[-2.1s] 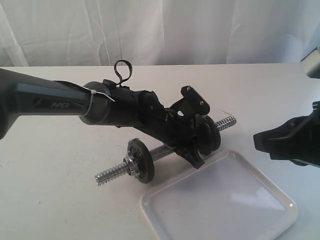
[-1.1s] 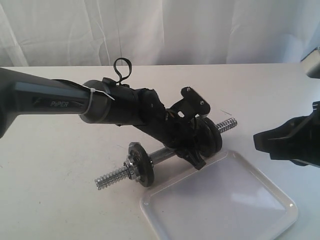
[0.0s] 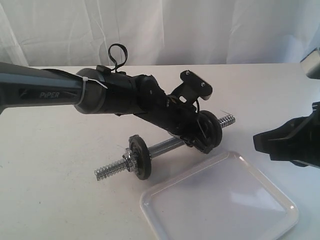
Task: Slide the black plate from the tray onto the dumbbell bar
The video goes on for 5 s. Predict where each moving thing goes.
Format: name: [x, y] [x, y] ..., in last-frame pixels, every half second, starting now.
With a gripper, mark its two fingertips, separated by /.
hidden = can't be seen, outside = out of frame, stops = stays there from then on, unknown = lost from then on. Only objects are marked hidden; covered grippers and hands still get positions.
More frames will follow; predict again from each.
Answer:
chrome dumbbell with black plates: [167, 146] [167, 146] [163, 140] [161, 136] [162, 137] [162, 138] [161, 136] [161, 136] [161, 136] [159, 134] [161, 136]
robot's left gripper: [194, 128]/[211, 141] [196, 120]/[213, 134] [186, 106]/[188, 107] [168, 126]/[169, 127] [169, 129]/[170, 130] [169, 130]/[170, 131] [169, 127]/[170, 128] [169, 128]/[170, 129] [170, 123]/[171, 124] [170, 122]/[171, 123] [169, 127]/[170, 128]

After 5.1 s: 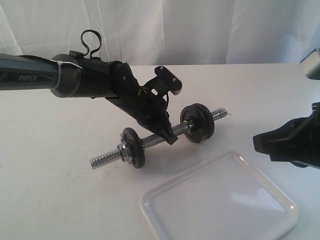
robot's left gripper: [169, 128]/[170, 129] [168, 130]/[170, 131] [169, 125]/[171, 126] [170, 84]/[171, 85] [117, 90]/[119, 91] [44, 126]/[46, 127] [38, 126]/[40, 127] [38, 127]/[40, 128] [37, 127]/[39, 128] [37, 127]/[39, 128] [20, 124]/[22, 126]
robot's right gripper: [254, 144]/[255, 144] [255, 144]/[255, 144] [255, 144]/[255, 144] [256, 141]/[256, 141] [281, 130]/[281, 130] [317, 152]/[318, 152] [318, 153]/[318, 153] outside outside stops

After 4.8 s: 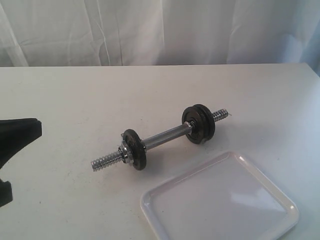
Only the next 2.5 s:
robot's left gripper: [37, 127]/[39, 128] outside outside outside stops

